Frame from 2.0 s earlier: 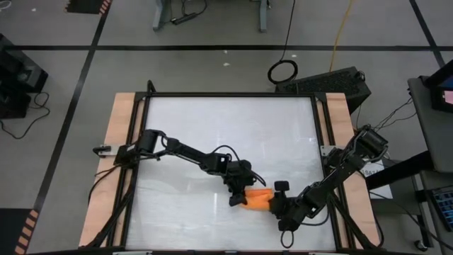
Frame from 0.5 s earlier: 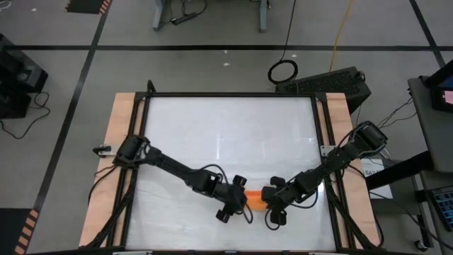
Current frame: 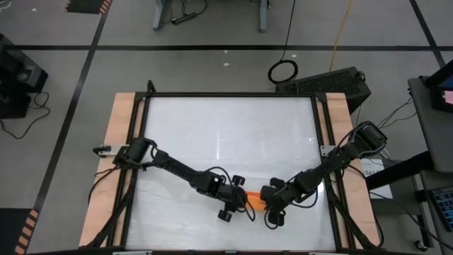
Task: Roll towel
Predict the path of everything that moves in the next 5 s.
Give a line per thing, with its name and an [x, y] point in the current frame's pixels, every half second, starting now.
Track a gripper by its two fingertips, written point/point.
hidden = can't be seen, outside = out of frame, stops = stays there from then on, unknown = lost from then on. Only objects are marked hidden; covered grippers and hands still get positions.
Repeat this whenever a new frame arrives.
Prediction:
orange towel: [254, 201] [255, 203] [254, 204] [252, 201] [248, 199] [246, 203] [244, 205] [244, 201] stops
robot's left gripper: [244, 200]/[241, 207] [242, 203]/[242, 204] [239, 206]/[239, 207] [239, 202]/[239, 203] [236, 202]/[236, 203] [233, 203]/[233, 204] [232, 204]/[232, 205] [230, 202]/[230, 203] [230, 200]/[230, 201] [231, 189]/[231, 195] [234, 196]/[231, 204]
robot's right gripper: [265, 208]/[265, 207] [265, 210]/[266, 206] [268, 215]/[266, 206] [267, 212]/[265, 203] [262, 202]/[262, 197] [262, 211]/[262, 210] [261, 209]/[261, 208] [260, 201]/[260, 200] stops

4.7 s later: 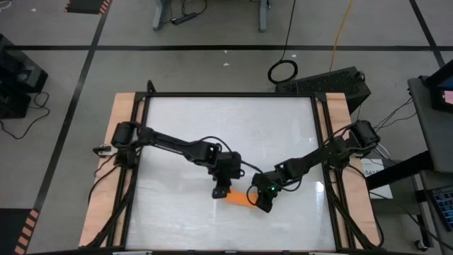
robot's left gripper: [231, 186]/[230, 193] [238, 198]/[235, 206] [238, 195]/[235, 202] [238, 193]/[235, 200] [237, 192]/[235, 199] [235, 196]/[233, 203] [230, 174]/[228, 182] [204, 152]/[205, 161] [200, 164]/[201, 171] [198, 162]/[200, 169] [193, 159]/[194, 165]
robot's right gripper: [261, 202]/[262, 200] [261, 202]/[262, 200] [261, 202]/[261, 200] [261, 198]/[262, 195] [269, 191]/[269, 189] [278, 185]/[278, 176] [287, 178]/[286, 168] [288, 177]/[287, 169] [286, 170]/[285, 165] [289, 157]/[289, 152] [288, 150]/[289, 145]

